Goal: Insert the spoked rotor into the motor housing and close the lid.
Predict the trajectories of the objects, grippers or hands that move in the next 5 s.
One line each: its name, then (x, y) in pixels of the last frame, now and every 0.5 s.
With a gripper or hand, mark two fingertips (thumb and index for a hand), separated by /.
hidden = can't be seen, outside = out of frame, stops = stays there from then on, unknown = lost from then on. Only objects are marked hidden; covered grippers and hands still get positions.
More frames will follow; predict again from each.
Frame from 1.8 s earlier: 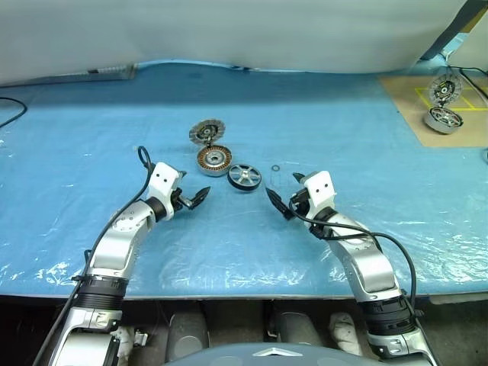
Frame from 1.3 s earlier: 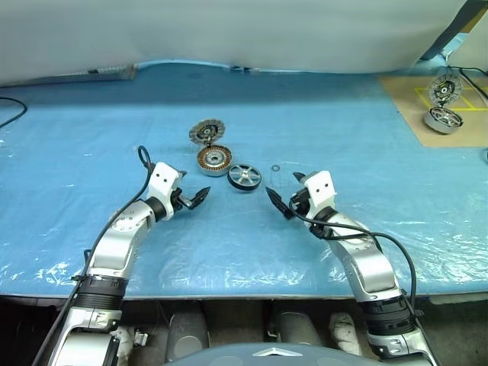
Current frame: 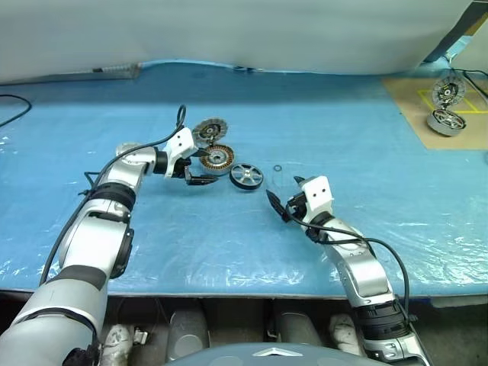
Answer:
round grey motor lid: (210, 130) (214, 130) (216, 129) (218, 128) hidden hidden (220, 127) stops
left gripper: (210, 153)/(218, 179) (216, 149)/(221, 173) (222, 147)/(221, 169) (227, 145)/(220, 164) (226, 150)/(218, 172) (227, 153)/(220, 175) (224, 157)/(215, 178) (224, 158)/(216, 179) (227, 154)/(220, 175) (227, 158)/(220, 179) (227, 161)/(221, 179)

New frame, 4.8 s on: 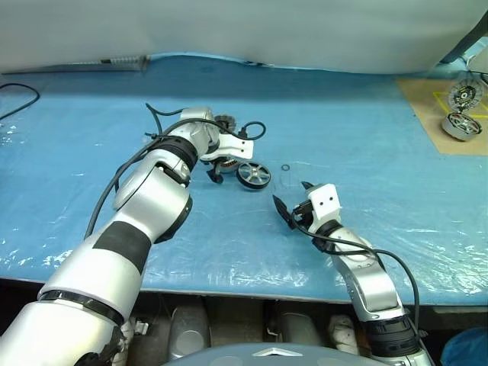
motor housing with copper coils: (223, 158) (222, 162) (216, 170) (217, 181) (222, 196) (225, 206) (224, 208) (222, 206) stops
round grey motor lid: (220, 127) (217, 131) (211, 139) (212, 148) (218, 160) (221, 170) (220, 175) (218, 175) stops
small dark washer: (285, 168) (285, 168) (284, 170) (285, 172) (286, 172) (284, 171) (281, 169) (278, 168) (273, 170) (268, 178) (267, 182)
left gripper: (227, 160)/(220, 182) (224, 163)/(219, 177) (216, 169)/(212, 185) (216, 178)/(213, 197) (223, 192)/(218, 213) (227, 201)/(219, 229) (228, 199)/(220, 233) (225, 192)/(226, 226) (201, 199)/(219, 225) (193, 195)/(217, 218) (196, 195)/(222, 217)
right gripper: (273, 194)/(301, 181) (273, 190)/(302, 178) (272, 191)/(300, 180) (271, 191)/(299, 179) (271, 190)/(299, 178) (271, 190)/(298, 178) (275, 188)/(303, 177) (285, 183)/(315, 172) (280, 174)/(303, 167) (272, 176)/(290, 173) (265, 183)/(284, 176)
human hand: outside outside outside outside outside (480, 294)/(486, 303) (467, 274)/(473, 283) (409, 210)/(414, 218) (289, 158)/(286, 158) (276, 151)/(273, 154) outside

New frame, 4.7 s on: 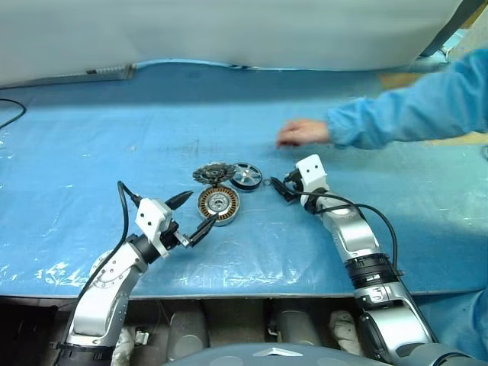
small dark washer: (267, 182) (267, 182) (267, 182) (271, 188) (263, 195) (231, 197) (219, 200) stops
left gripper: (193, 191)/(218, 214) (197, 197)/(223, 219) (200, 198)/(227, 219) (200, 195)/(226, 216) (198, 194)/(225, 215) (196, 195)/(224, 213) (195, 195)/(224, 212) (196, 195)/(226, 212) (199, 196)/(229, 216) (204, 199)/(233, 219) (196, 200)/(225, 219)
right gripper: (271, 177)/(287, 176) (262, 185)/(282, 177) (257, 189)/(275, 178) (266, 191)/(274, 185) (261, 197)/(266, 191) (231, 199)/(235, 189) (219, 203)/(222, 192) (220, 199)/(223, 188) (225, 195)/(227, 183) stops

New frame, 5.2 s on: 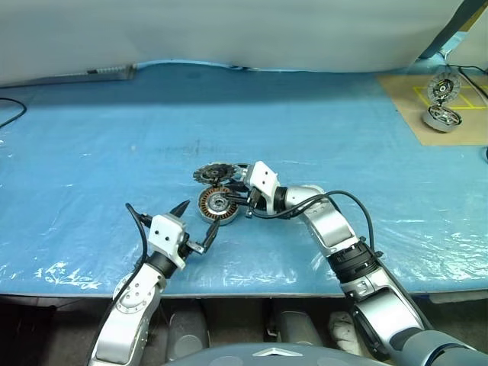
left gripper: (190, 201)/(219, 219) (185, 204)/(216, 219) (187, 205)/(218, 220) (188, 206)/(220, 220) (190, 206)/(221, 221) (192, 207)/(222, 221) (193, 207)/(223, 222) (195, 207)/(225, 222) stops
right gripper: (223, 197)/(225, 185) (220, 200)/(222, 188) (218, 202)/(221, 192) (217, 204)/(220, 195) (216, 203)/(218, 196) (215, 202)/(217, 196) (214, 201)/(216, 197) (214, 200)/(216, 195) (215, 201)/(217, 196) (219, 197)/(221, 191) (237, 180)/(245, 167)

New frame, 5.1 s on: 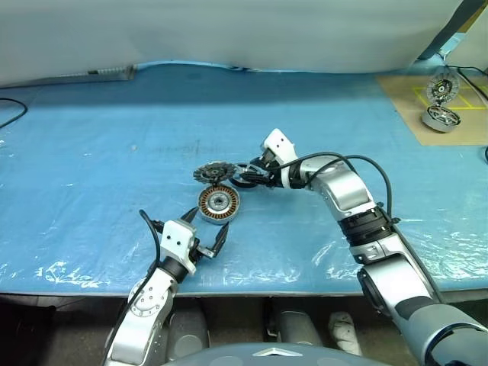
spoked rotor: (245, 176) (245, 176) (245, 176) (245, 177) (251, 179) (265, 181) (230, 200) (220, 196) (217, 196) (217, 201) (215, 201)
right gripper: (240, 176)/(249, 162) (238, 175)/(248, 162) (238, 175)/(248, 162) (238, 182)/(247, 169) (246, 182)/(253, 172) (264, 184)/(268, 174) (231, 204)/(232, 191) (219, 201)/(222, 188) (218, 200)/(222, 184) (223, 192)/(226, 174) (221, 164)/(225, 154)

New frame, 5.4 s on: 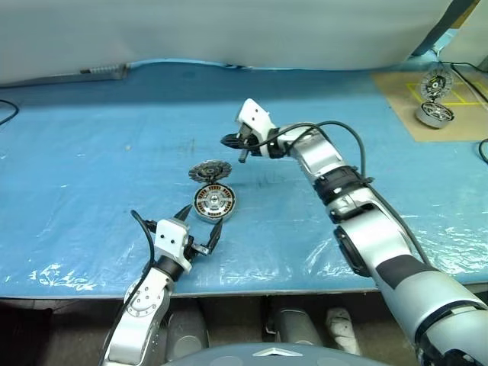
round grey motor lid: (210, 171) (215, 189) (217, 200) stops
left gripper: (191, 204)/(223, 218) (198, 211)/(216, 219) (206, 216)/(210, 218) (200, 216)/(203, 217) (185, 215)/(188, 216) (186, 207)/(189, 208) (185, 203)/(188, 204) (118, 201)/(122, 202) (111, 196)/(115, 198) (127, 184)/(130, 186) (139, 175)/(142, 177)
right gripper: (220, 142)/(223, 138) (210, 181)/(213, 176) (205, 199)/(208, 195) (206, 198)/(208, 195) (208, 197)/(210, 193) (215, 193)/(219, 182) (209, 201)/(221, 177) (201, 209)/(215, 181) (200, 209)/(214, 183) (203, 207)/(215, 183) (204, 206)/(217, 184)

